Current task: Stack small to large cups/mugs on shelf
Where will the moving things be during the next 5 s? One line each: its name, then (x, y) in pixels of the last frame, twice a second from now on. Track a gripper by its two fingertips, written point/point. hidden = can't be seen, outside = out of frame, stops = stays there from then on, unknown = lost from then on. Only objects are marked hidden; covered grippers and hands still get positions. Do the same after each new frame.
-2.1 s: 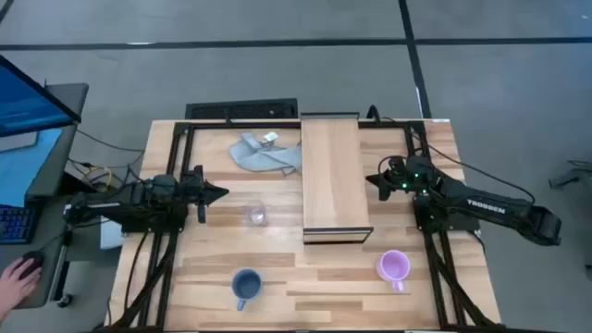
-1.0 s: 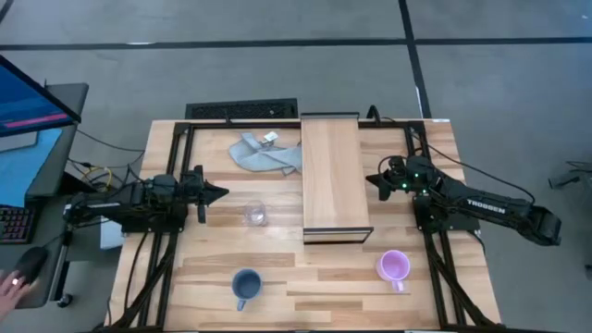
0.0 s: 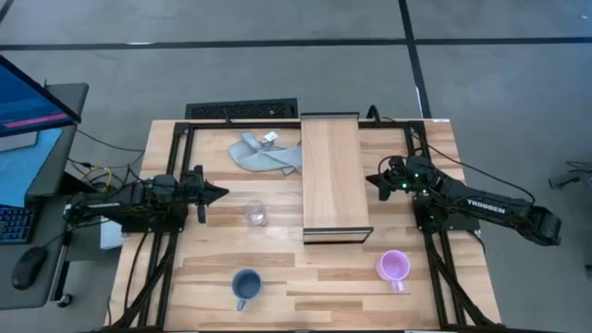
robot's left gripper: (230, 191)/(230, 191) (230, 191)/(230, 191) (230, 191)/(230, 191) (230, 190)/(230, 190) (225, 171)/(227, 174) (222, 166)/(223, 171) (232, 163)/(233, 168) (249, 186)/(248, 192) (255, 206)/(252, 215) (249, 226)/(245, 236) (251, 232)/(247, 242)

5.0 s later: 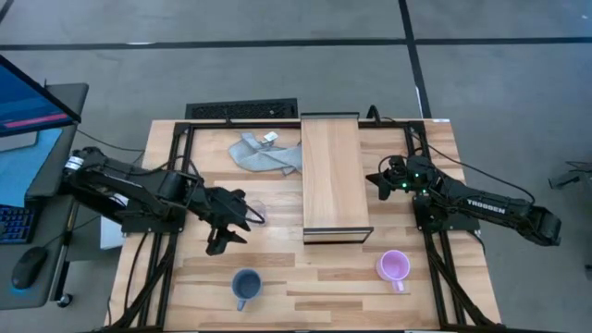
blue mug: (246, 287) (246, 287) (246, 287) (246, 287) (246, 287) (246, 287) (246, 289) (248, 291) (260, 285) (285, 272) (302, 277)
robot's left gripper: (251, 232)/(247, 242) (246, 259)/(243, 269) (245, 262)/(243, 272) (257, 263)/(256, 274) (255, 263)/(253, 274) (251, 264)/(250, 274) (253, 275)/(252, 285) (253, 277)/(253, 278) (268, 269)/(268, 270) (285, 255)/(285, 255) (305, 261)/(305, 262)

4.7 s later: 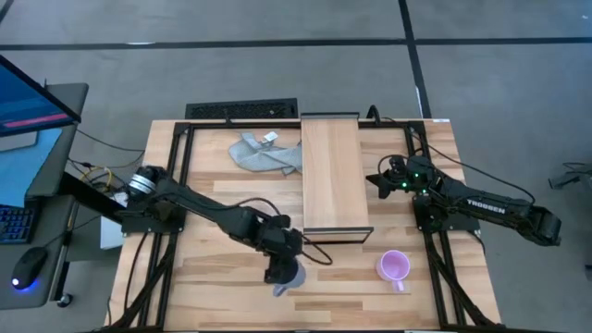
blue mug: (290, 274) (309, 278) (308, 281) (306, 284) (305, 288) (302, 296) (300, 303) (304, 310) stops
robot's left gripper: (292, 257)/(292, 257) (313, 261)/(313, 262) (318, 265)/(318, 265) (310, 270)/(310, 270) (305, 272)/(305, 273) (292, 278)/(292, 279) (303, 287)/(303, 288) (308, 293)/(308, 294) (305, 293)/(306, 293) stops

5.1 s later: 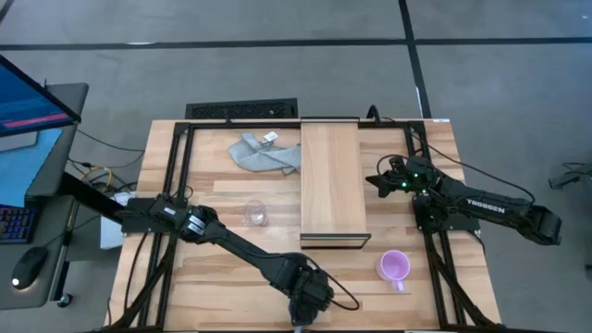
robot's left gripper: (305, 297)/(305, 297) (308, 297)/(308, 297) (308, 295)/(309, 303) (309, 292)/(310, 305) (307, 282)/(308, 295) (303, 279)/(304, 293) (288, 231)/(291, 244) (245, 188)/(253, 202) (226, 188)/(234, 198) (229, 196)/(234, 203) (230, 202)/(230, 202)
robot's right gripper: (365, 178)/(365, 178) (365, 178)/(365, 178) (365, 178)/(365, 178) (365, 178)/(365, 178) (365, 178)/(365, 178) (365, 178)/(365, 178) (365, 178)/(365, 178) (361, 174)/(362, 173) (369, 159)/(369, 158) (379, 185)/(379, 185) (353, 202)/(352, 200)

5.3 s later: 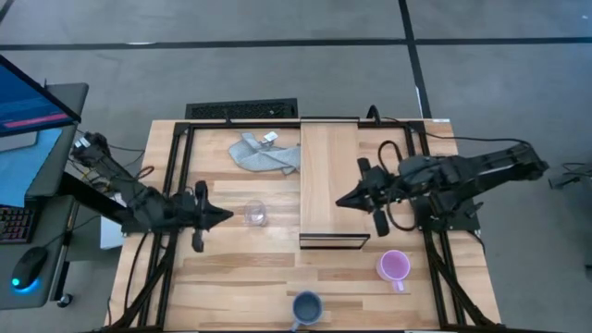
robot's right gripper: (337, 206)/(337, 205) (331, 228)/(330, 227) (313, 248)/(313, 245) (309, 243)/(308, 234) (308, 240)/(306, 228) (312, 260)/(310, 249) (307, 280)/(305, 271) (303, 298)/(301, 289) (299, 297)/(297, 281) (293, 294)/(292, 278) (307, 298)/(306, 284)

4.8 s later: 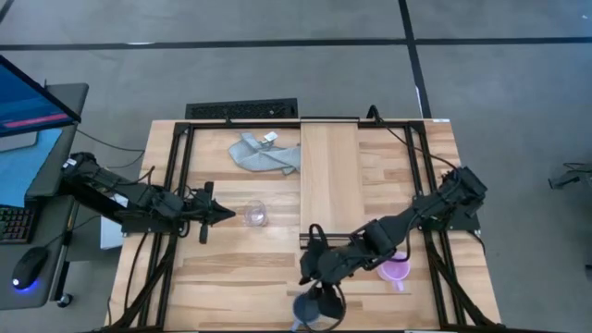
robot's right gripper: (304, 301)/(301, 285) (307, 299)/(306, 287) (307, 302)/(307, 293) (310, 300)/(310, 292) (308, 298)/(308, 290) (311, 296)/(311, 287) (313, 299)/(313, 291) (312, 296)/(312, 288) (309, 296)/(309, 288) (306, 298)/(307, 290) (305, 300)/(305, 298)

